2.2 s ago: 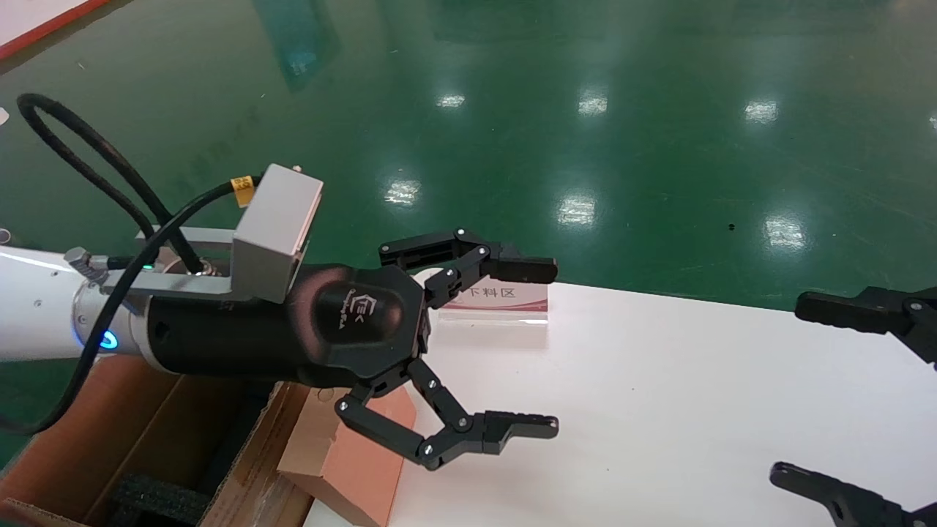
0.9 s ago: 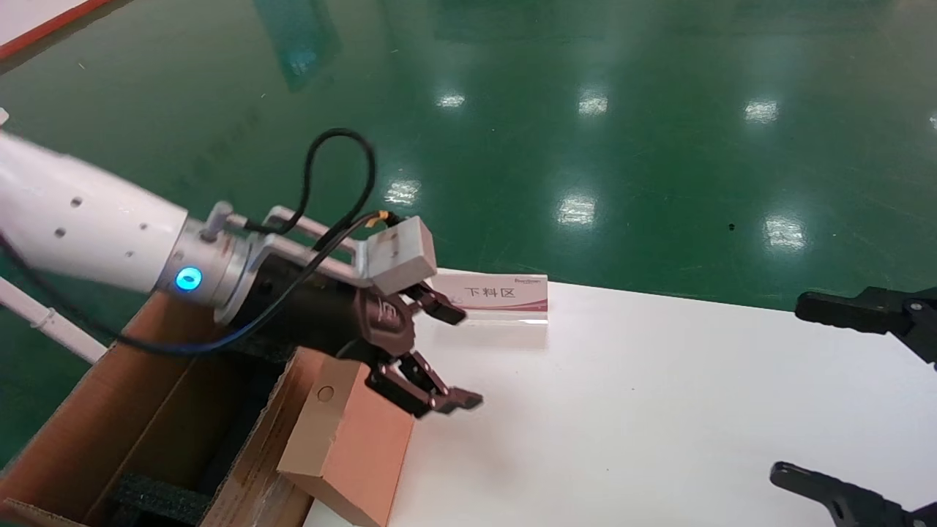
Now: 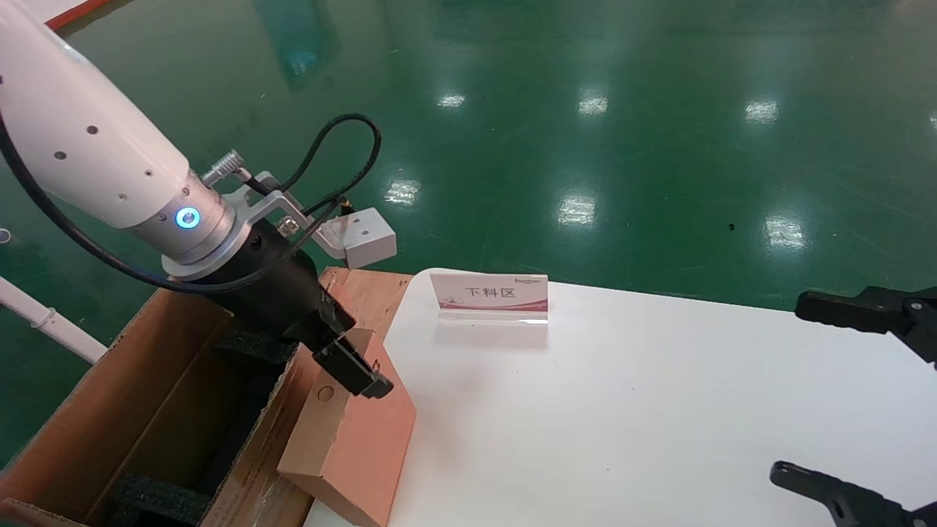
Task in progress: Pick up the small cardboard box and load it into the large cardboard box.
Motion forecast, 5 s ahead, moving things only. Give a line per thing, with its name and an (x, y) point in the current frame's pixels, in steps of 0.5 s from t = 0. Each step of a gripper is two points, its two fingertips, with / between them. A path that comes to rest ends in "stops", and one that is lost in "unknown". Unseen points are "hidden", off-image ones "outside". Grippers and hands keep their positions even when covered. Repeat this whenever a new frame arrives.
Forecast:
small cardboard box: (348, 429) (348, 429) (348, 429) (348, 429) (348, 429) (348, 429) (346, 429) (343, 431) (339, 326) (282, 269) (194, 289)
robot's left gripper: (404, 388)/(381, 330) (369, 398)/(340, 343) (374, 395)/(342, 343) (373, 418)/(342, 365) (371, 434)/(341, 381) (371, 434)/(342, 382) (370, 430)/(347, 388) (367, 418)/(356, 397) (367, 310)/(358, 297) (285, 181)/(275, 166) (193, 219)/(184, 206)
robot's right gripper: outside outside outside outside outside outside outside outside (910, 497)/(915, 450) (909, 478)/(910, 467) (909, 480)/(911, 464)

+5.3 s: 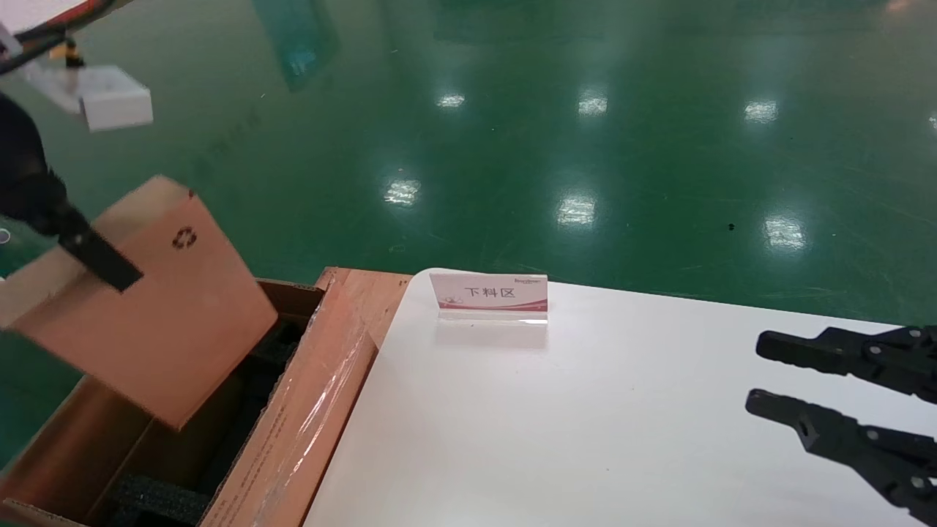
small cardboard box: (141, 302) (110, 367) (103, 375) (119, 380) (132, 380) (140, 377) (145, 381) (151, 394) (152, 400) (163, 406) (214, 430)
robot's left gripper: (156, 269)/(147, 258) (119, 327)/(110, 318) (120, 340)/(111, 332) (143, 345)/(133, 339) (148, 350)/(138, 344) (152, 344)/(142, 339) (158, 348)/(148, 343) (161, 366)/(151, 360) (160, 379)/(150, 374) (162, 381)/(146, 373) (175, 372)/(144, 355)
robot's right gripper: (909, 494)/(914, 453) outside/(934, 423) outside outside stops

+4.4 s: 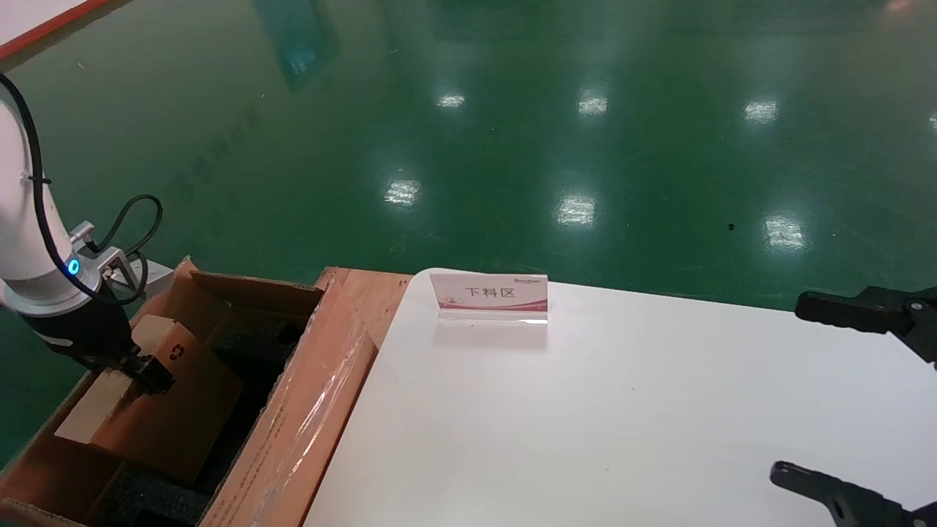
small cardboard box: (152, 401) (204, 425) (224, 435) stops
robot's left gripper: (161, 381)/(148, 374) (169, 379)/(141, 364) (227, 304)/(189, 278) (302, 238)/(263, 202) (401, 280)/(372, 237) (519, 350)/(499, 288) (591, 402)/(579, 310) (576, 423)/(575, 294) (544, 426)/(545, 284) stops

